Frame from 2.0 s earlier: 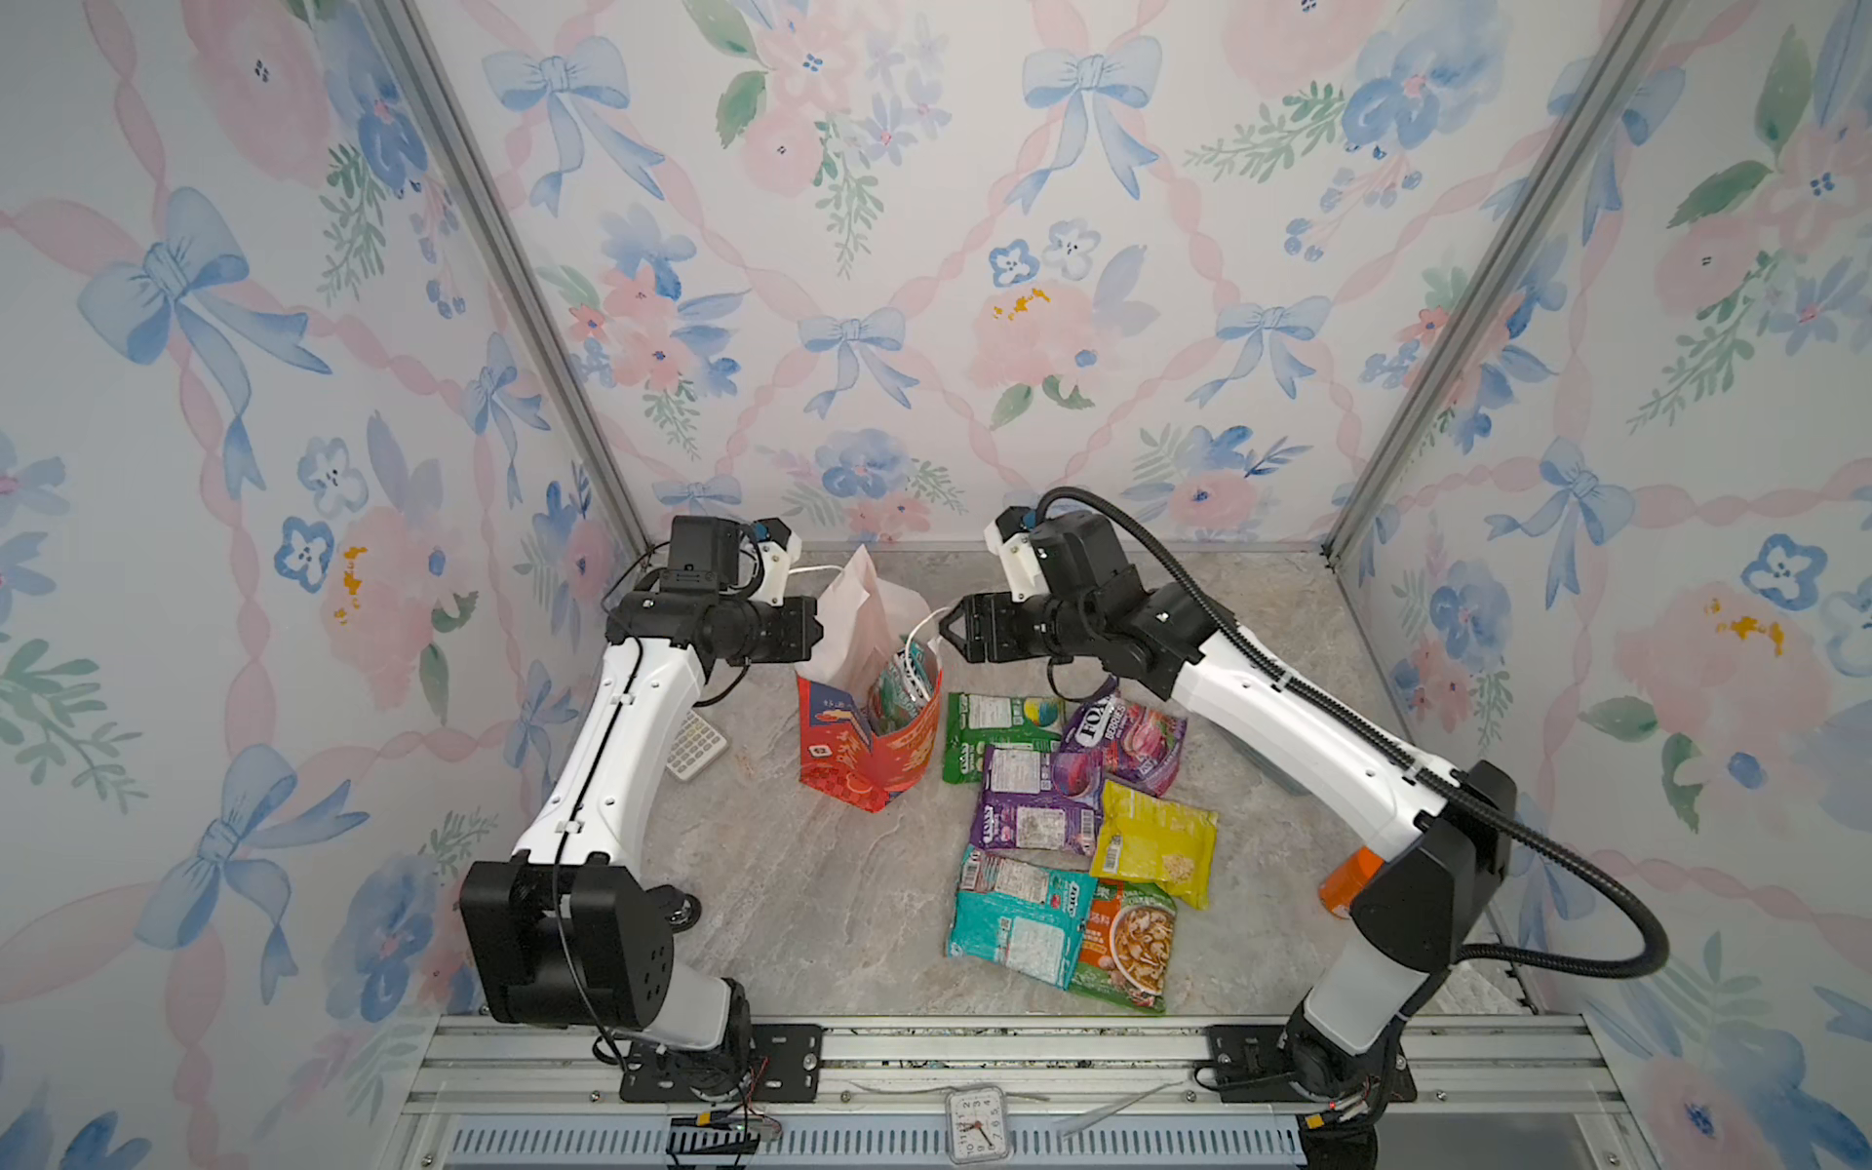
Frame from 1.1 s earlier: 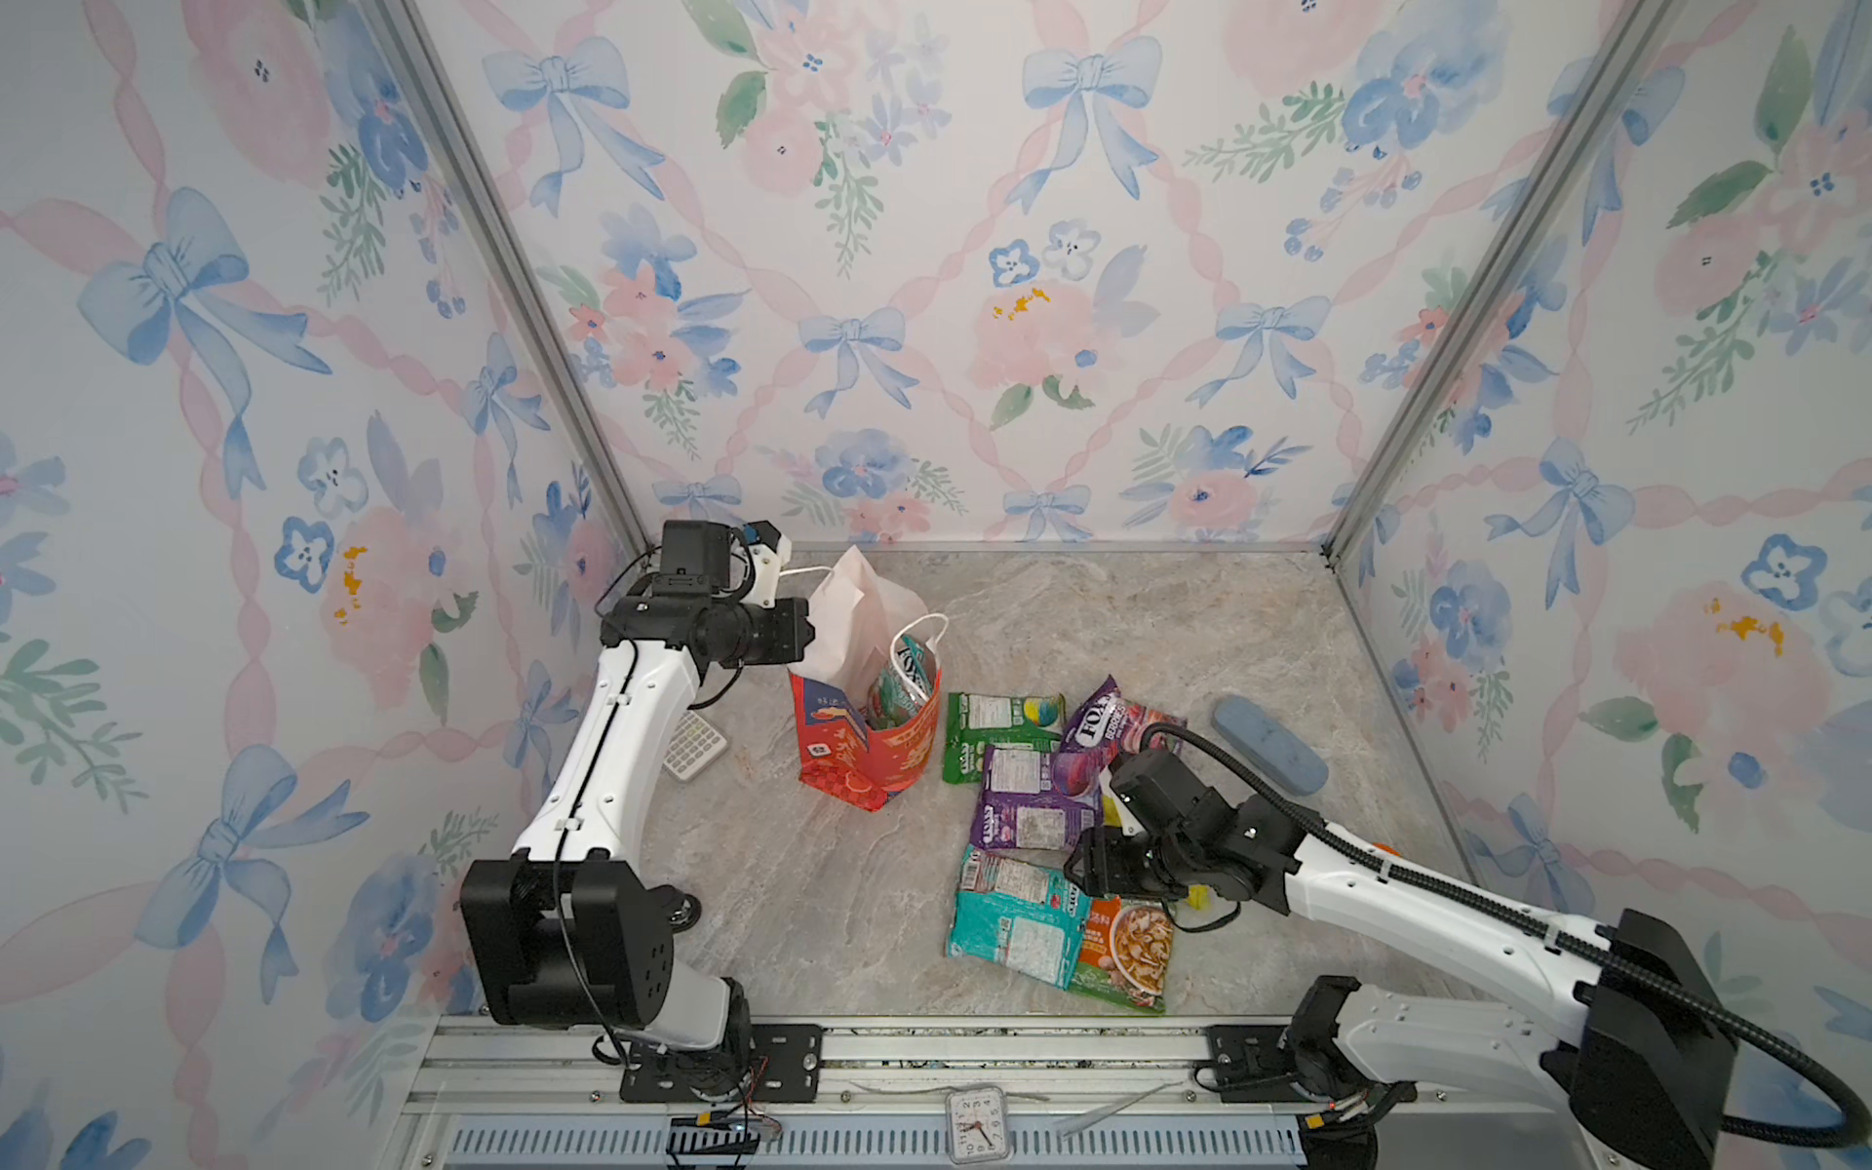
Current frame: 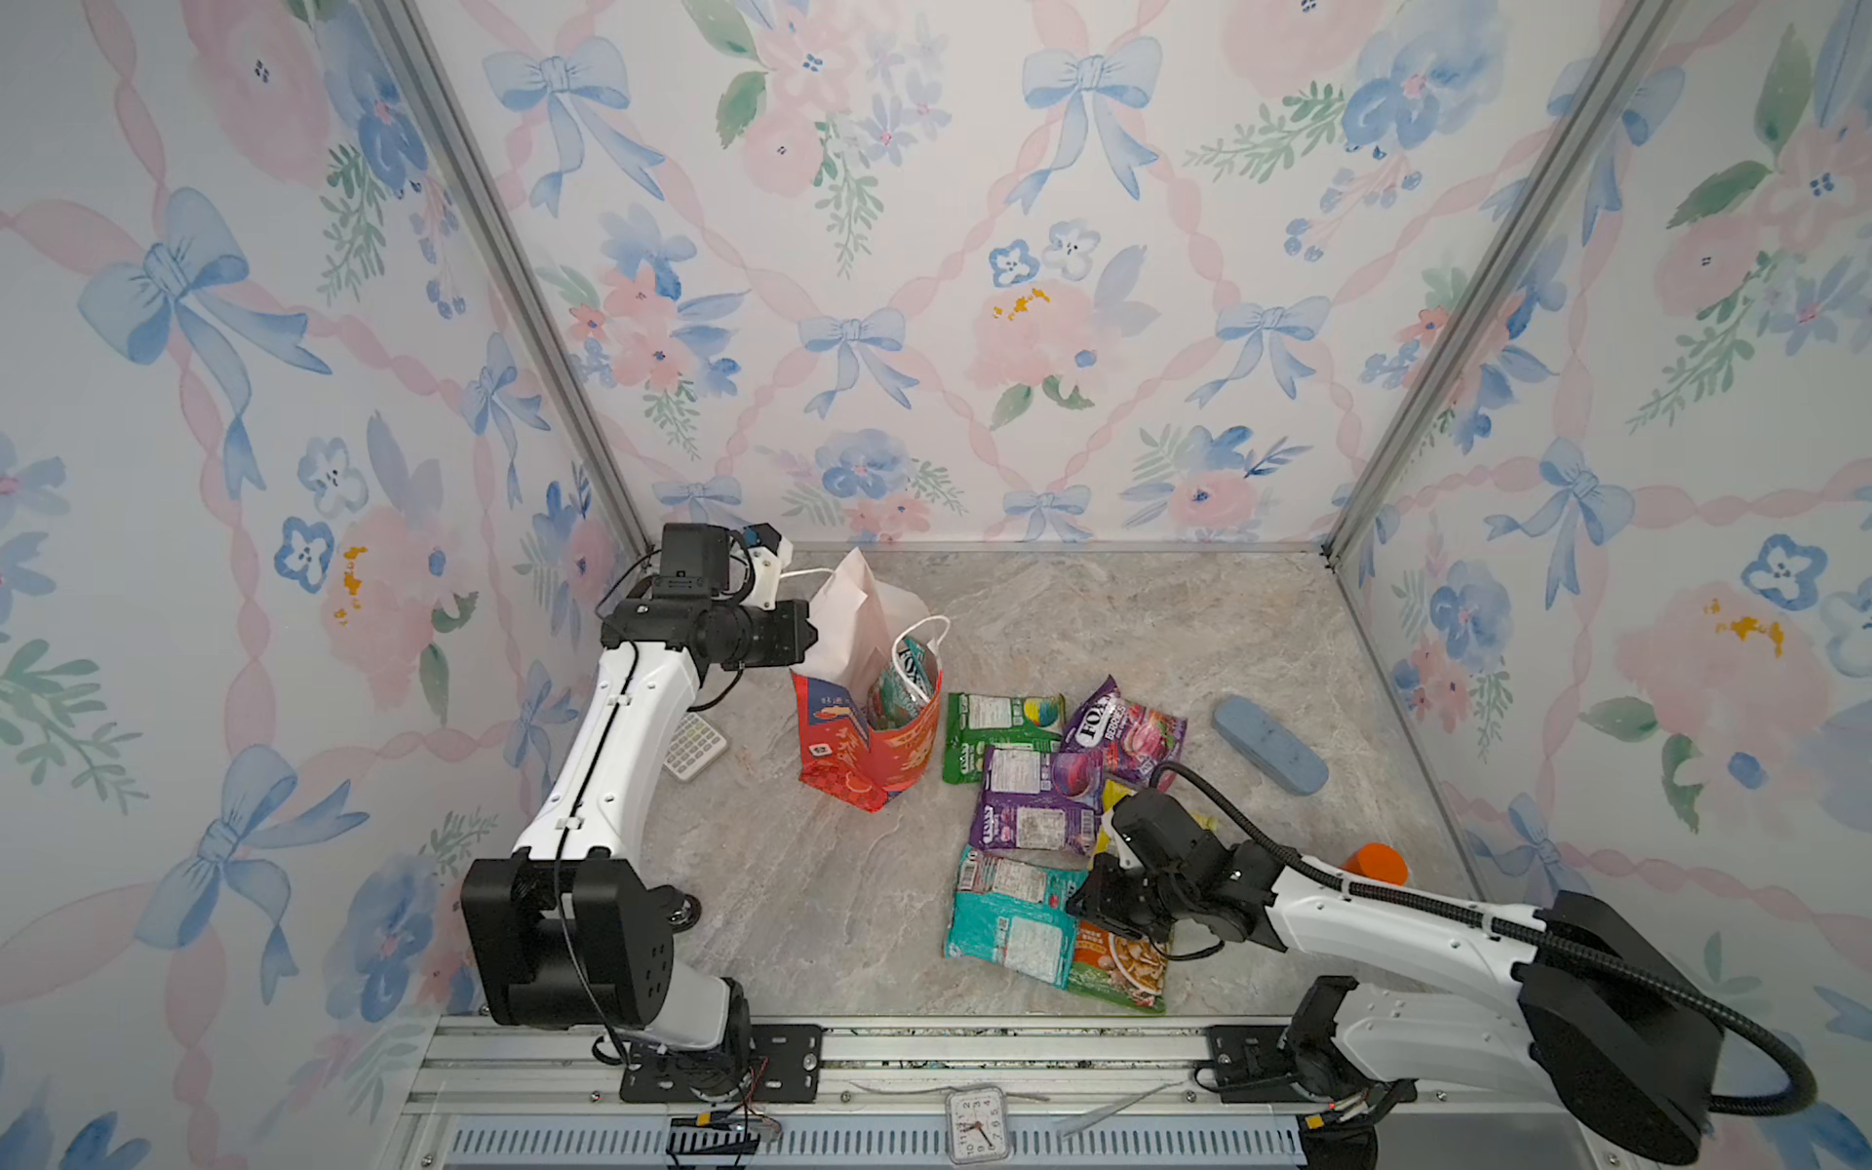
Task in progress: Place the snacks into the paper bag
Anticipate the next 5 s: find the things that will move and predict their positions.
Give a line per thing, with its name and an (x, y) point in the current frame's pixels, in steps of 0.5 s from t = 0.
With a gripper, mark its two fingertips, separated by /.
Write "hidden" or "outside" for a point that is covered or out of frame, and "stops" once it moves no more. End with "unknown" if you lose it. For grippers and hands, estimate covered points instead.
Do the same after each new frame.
teal snack packet: (1018, 916) (1006, 872) (1009, 764) (1011, 625) (972, 534) (916, 516) (905, 577) (908, 639) (902, 665) (913, 670) (875, 690)
robot's right gripper: (1068, 909)/(1078, 913) (1052, 851)/(1053, 851) (1026, 747)/(1027, 747) (1027, 591)/(1028, 592) (984, 480)/(986, 480) (910, 474)/(911, 474) (901, 558)/(902, 558) (906, 606)/(907, 606) (911, 641)/(912, 640) (924, 631)/(926, 631) (851, 605)/(895, 587)

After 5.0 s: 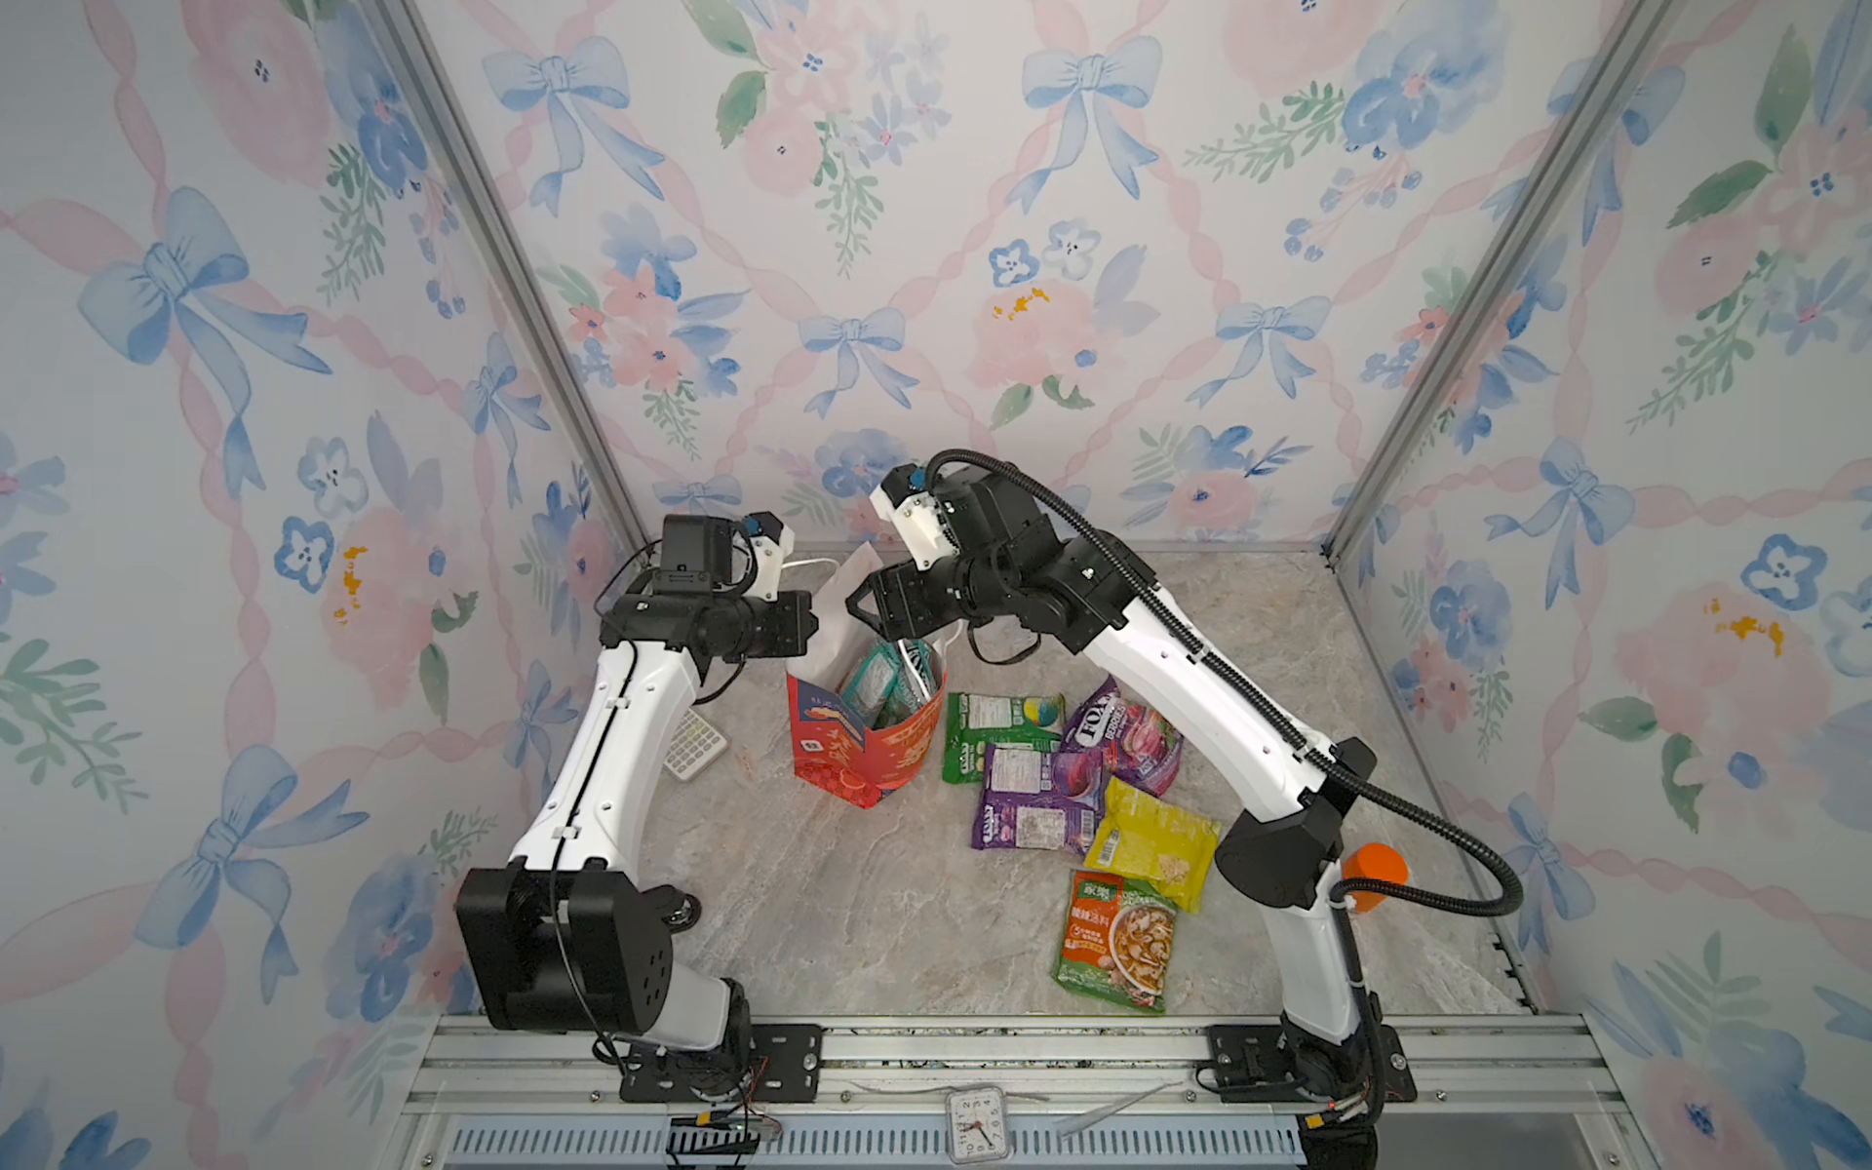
yellow snack packet: (1152, 842) (1152, 842) (1152, 842) (1152, 842) (1152, 842) (1152, 842) (1138, 828) (1140, 764) (1095, 692) (1009, 579) (922, 524)
robot's right gripper: (851, 605)/(895, 587) (903, 605)/(971, 572) (1070, 714)/(1141, 710) (1102, 829)/(1162, 841) (1160, 844)/(1209, 875) (1158, 858)/(1192, 888) (1172, 849)/(1173, 850) (1178, 786)/(1179, 787) (1136, 709)/(1137, 710) (1067, 577)/(1068, 578) (965, 520)/(966, 519)

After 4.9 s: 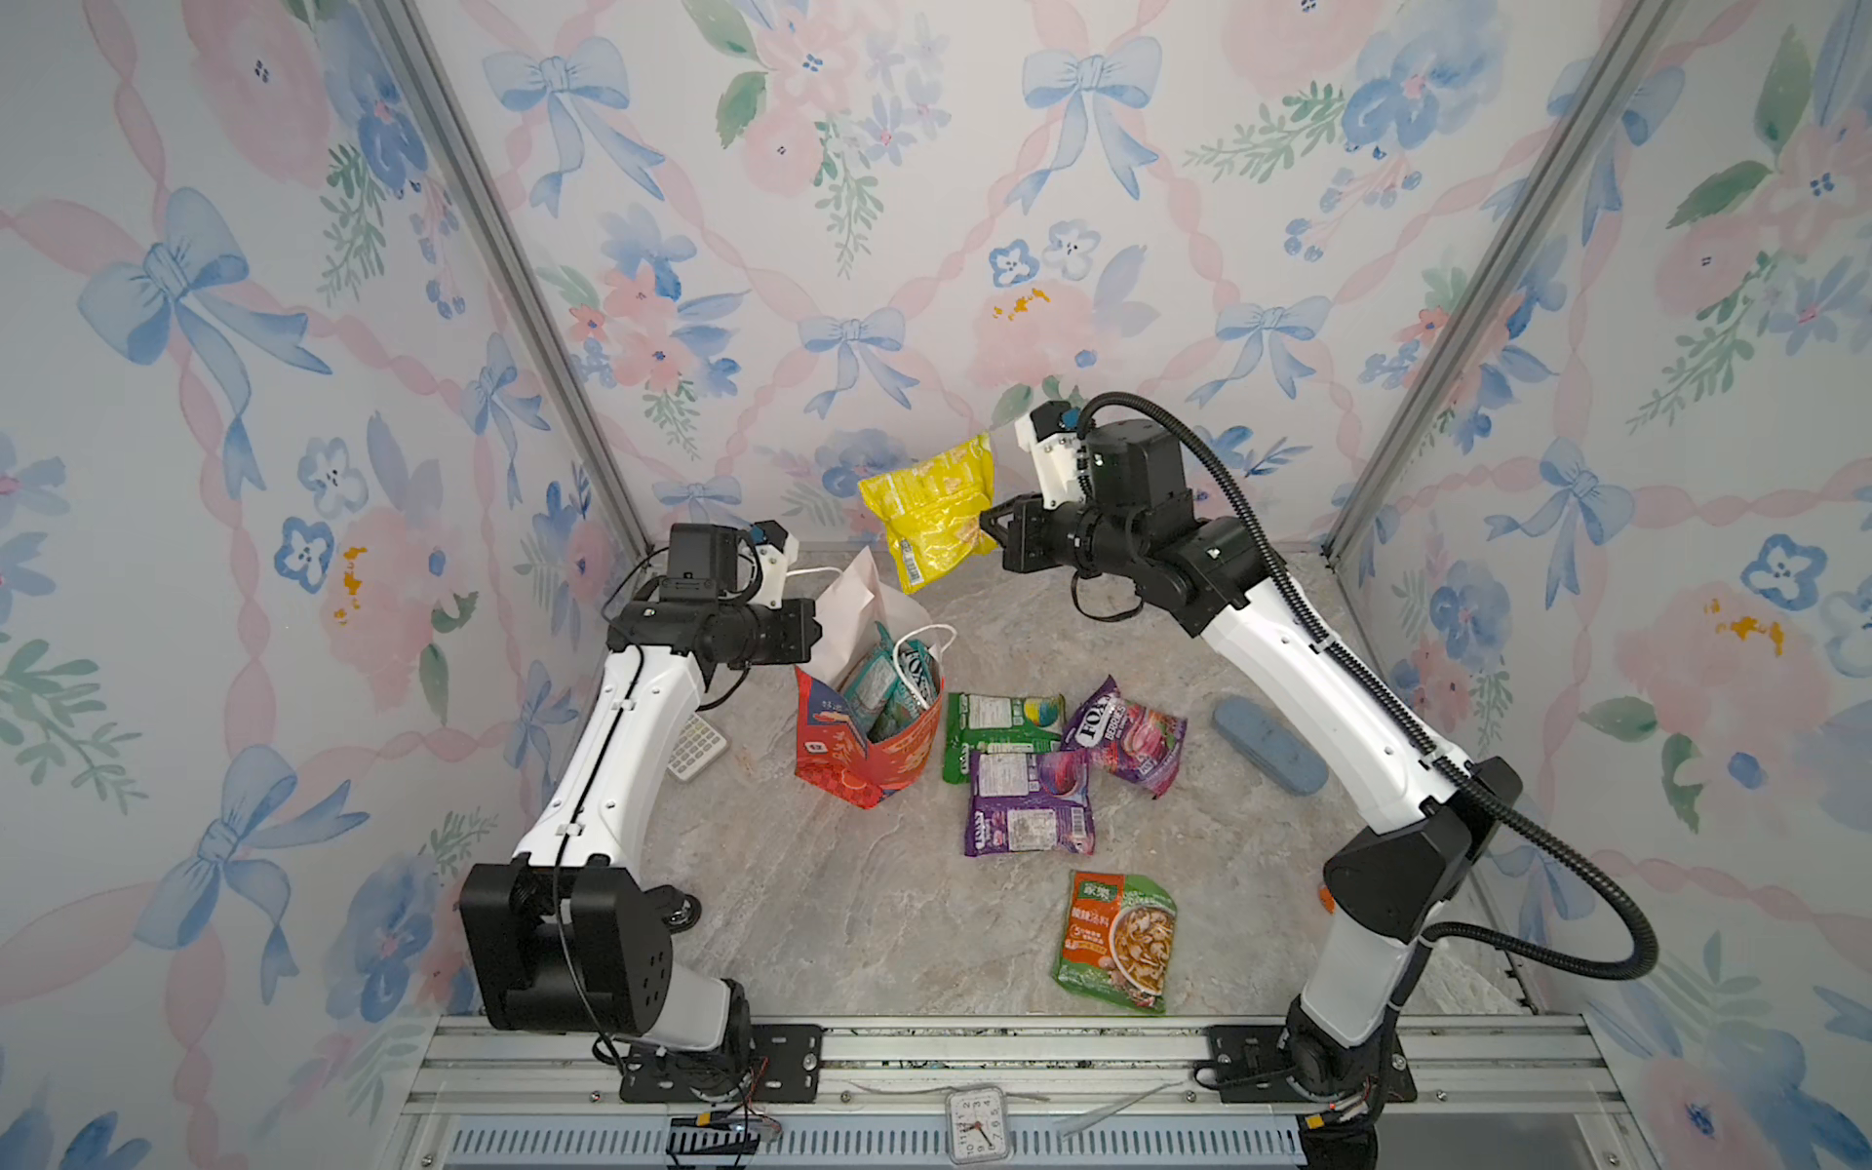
yellow snack packet: (930, 512) (889, 570) (904, 603) (893, 636) (883, 669) (875, 696) stops
robot's right gripper: (983, 520)/(984, 520) (938, 567)/(940, 566) (952, 594)/(953, 593) (919, 625)/(920, 624) (897, 645)/(903, 637) (908, 607)/(958, 569) (1061, 627)/(1129, 621) (1085, 758)/(1138, 770) (1067, 787)/(1104, 800) (1062, 794)/(1093, 806) (1061, 793)/(1064, 794)

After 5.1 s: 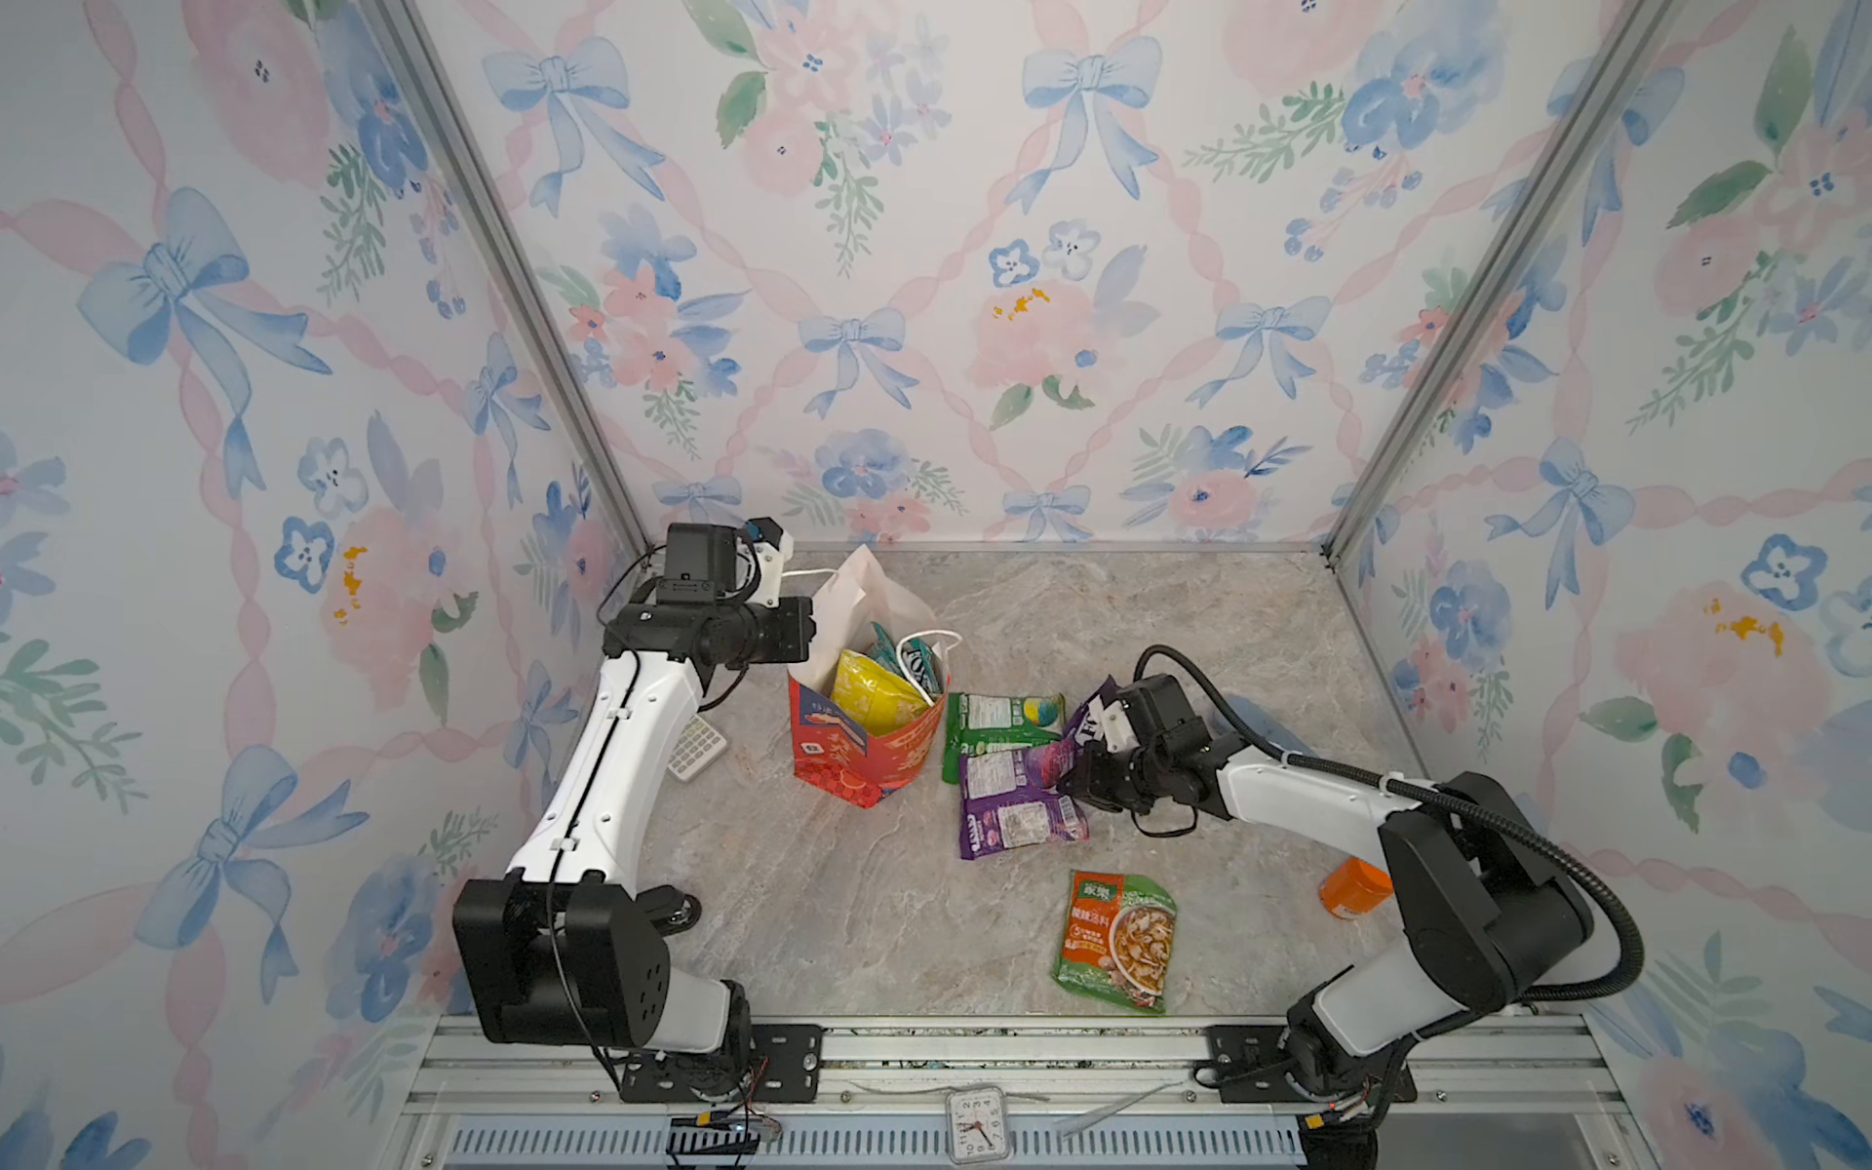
purple snack packet with white labels: (1021, 799) (1037, 703) (1040, 626) (990, 626) (941, 626) (899, 630) (887, 651) (880, 671) (876, 677) stops
robot's right gripper: (1060, 788)/(1062, 789) (1073, 723)/(1077, 724) (1065, 582)/(1068, 582) (990, 507)/(993, 506) (918, 539)/(919, 538) (919, 585)/(920, 584) (902, 614)/(903, 613) (879, 635)/(880, 634) (869, 607)/(909, 584) (905, 588)/(937, 564) (862, 673)/(878, 657)

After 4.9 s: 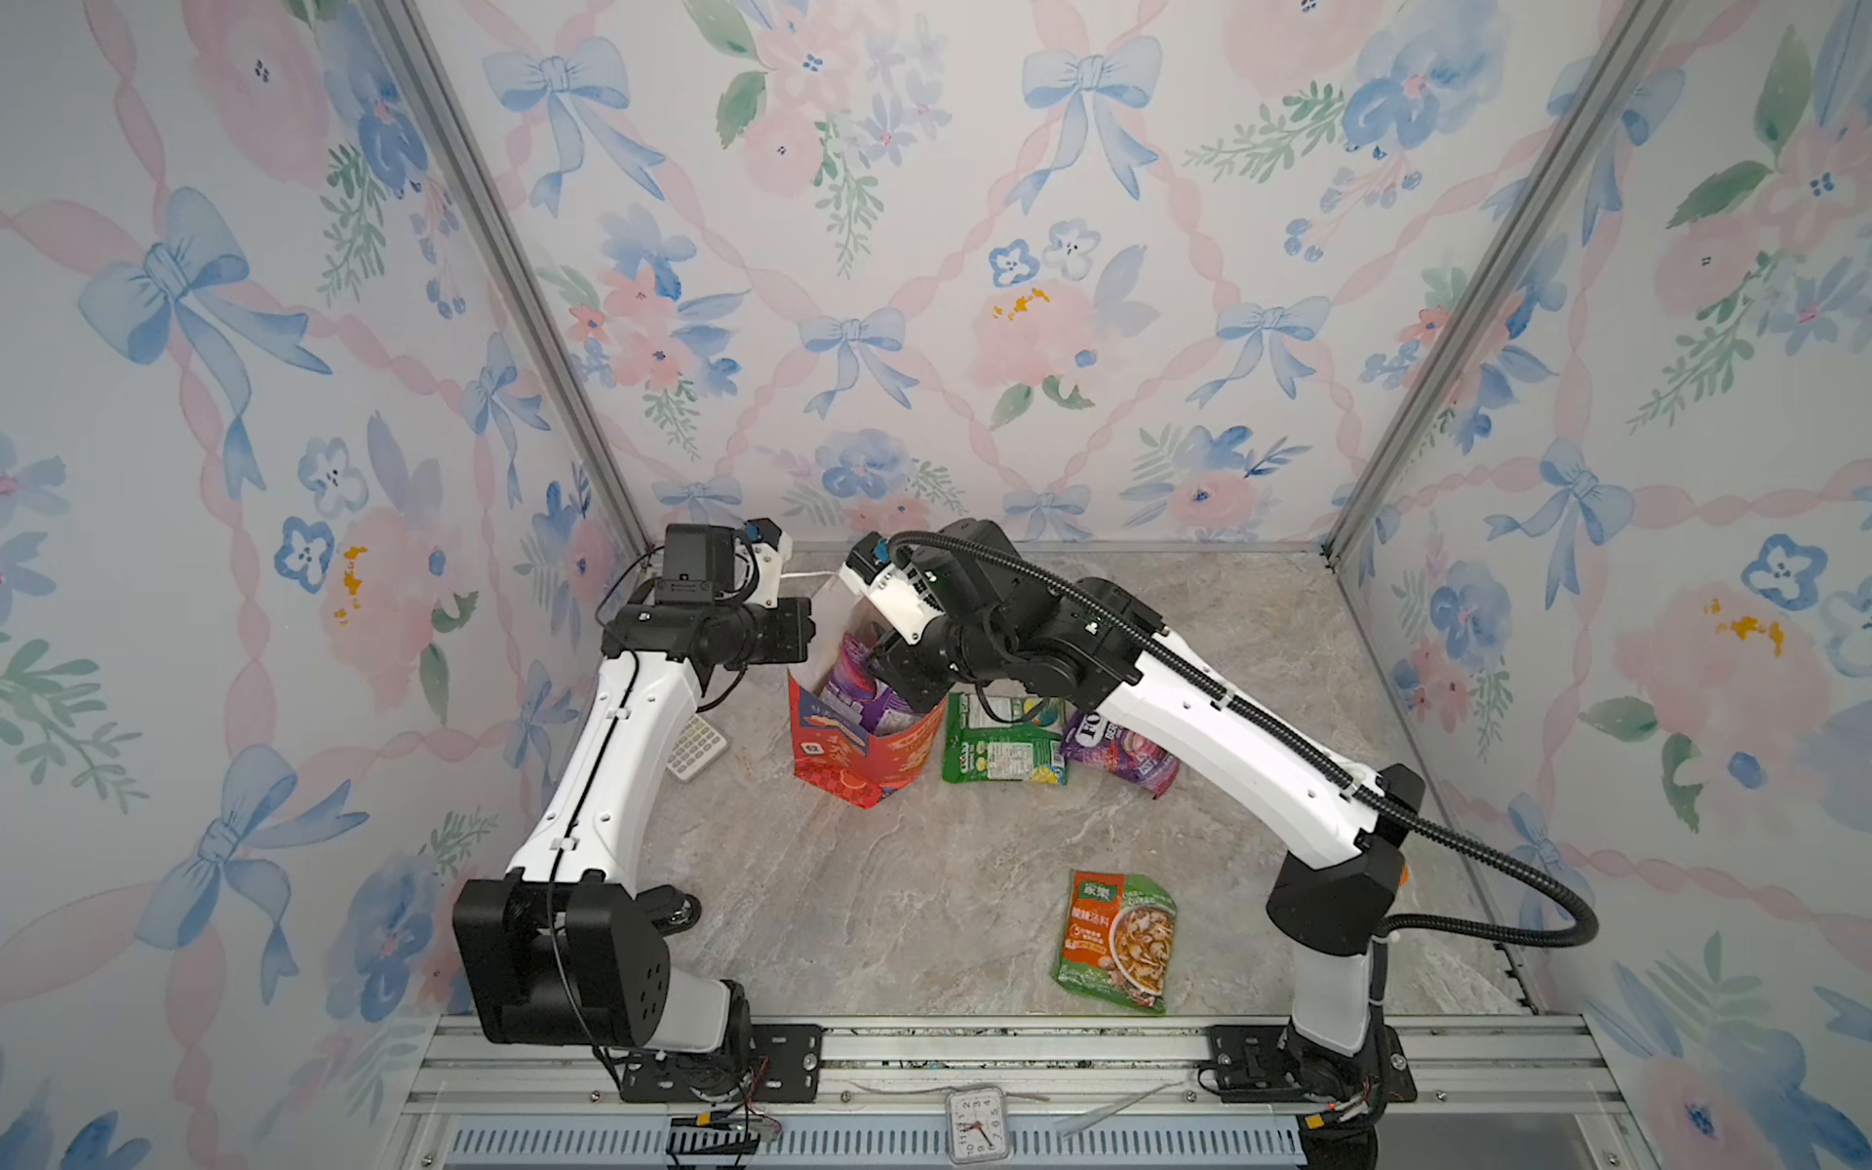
robot's right gripper: (866, 662)/(885, 644) (857, 671)/(870, 661) (862, 658)/(875, 649) (847, 649)/(884, 627) (944, 592)/(1012, 553) (1100, 707)/(1161, 721) (1061, 756)/(1099, 771) (1045, 767)/(1080, 784) (1026, 745)/(1058, 761) (1041, 746)/(1044, 748) (1039, 692)/(1043, 693)

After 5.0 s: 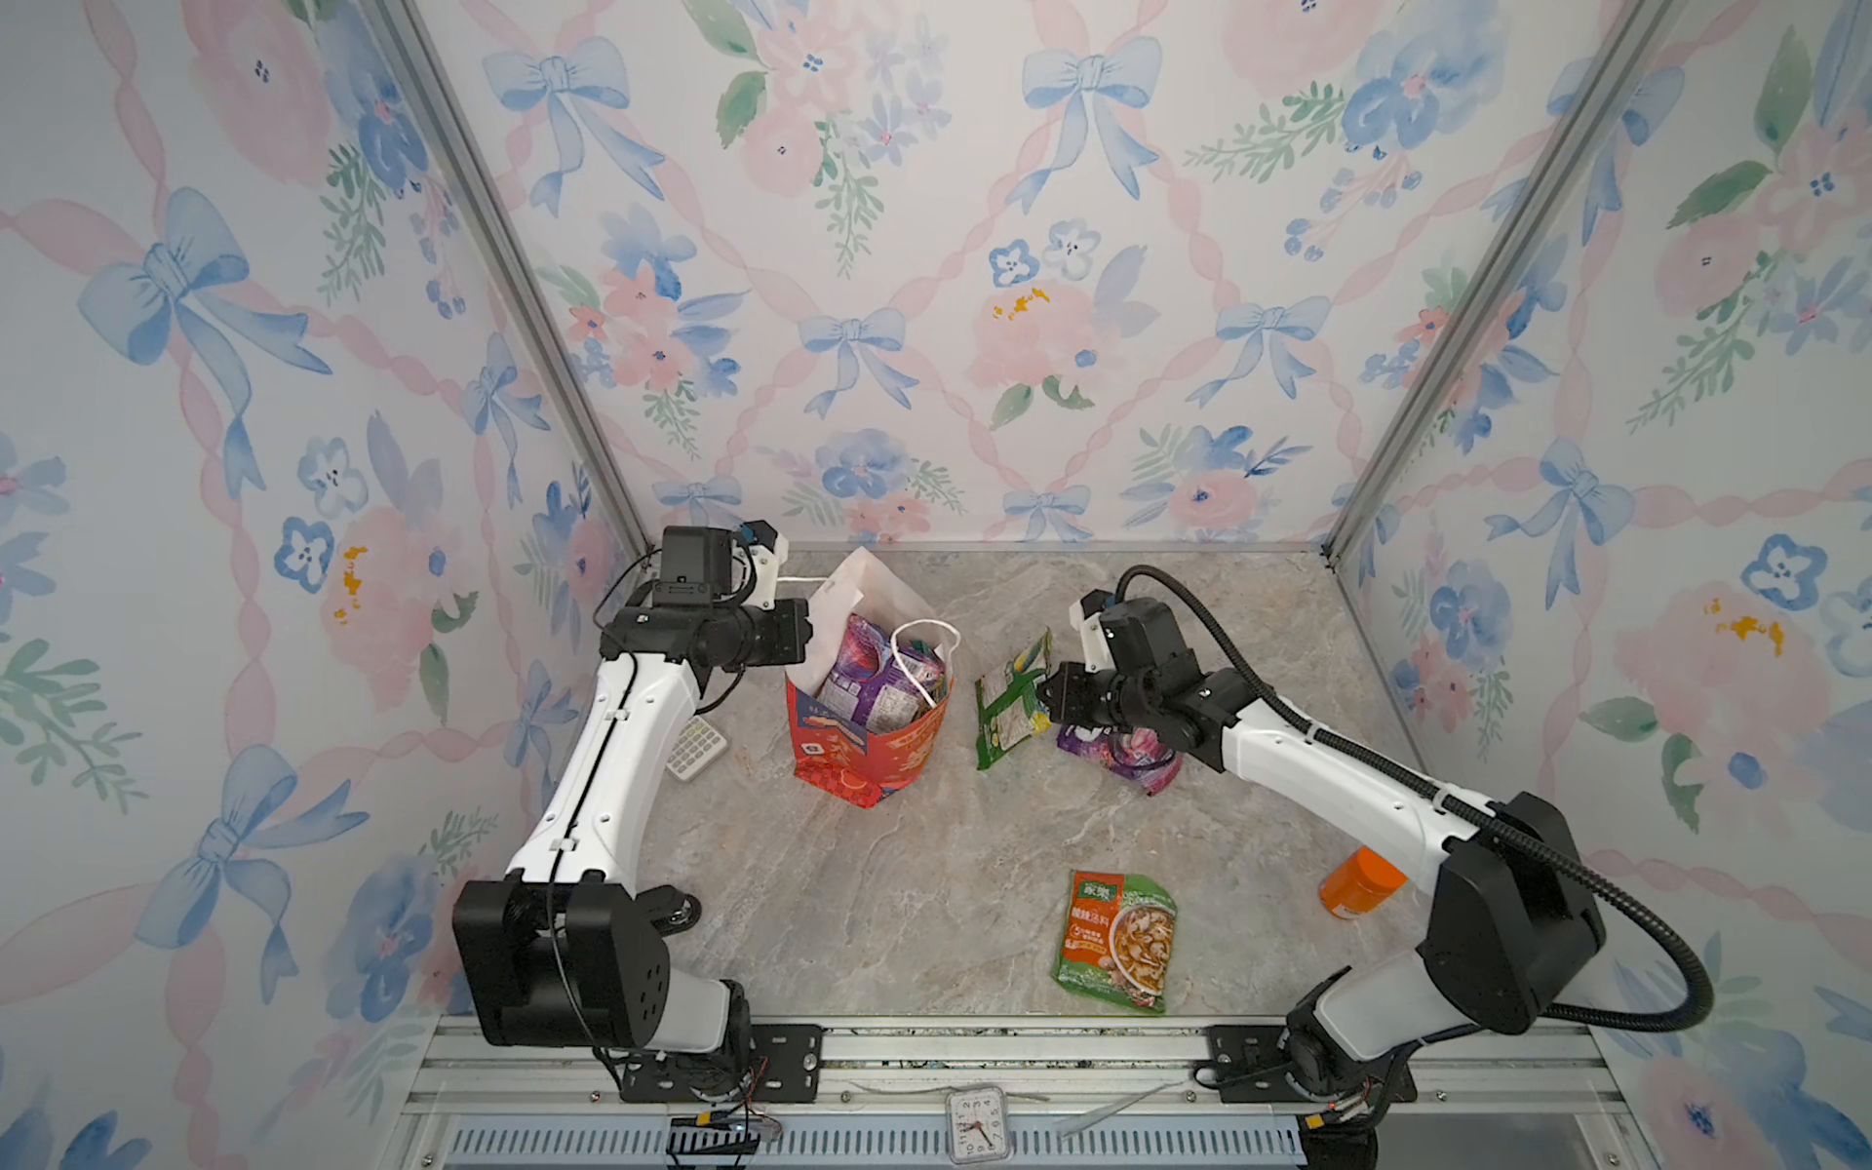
green snack packet: (1012, 705) (1018, 608) (941, 567) (906, 600) (887, 652) (879, 670) stops
robot's right gripper: (1039, 692)/(1043, 693) (1051, 596)/(1054, 595) (988, 514)/(991, 513) (921, 578)/(922, 577) (902, 622)/(903, 621) (884, 618)/(889, 614) (905, 582)/(950, 553) (878, 632)/(914, 600) (856, 660)/(879, 640) (863, 651)/(883, 637) (855, 639)/(900, 610)

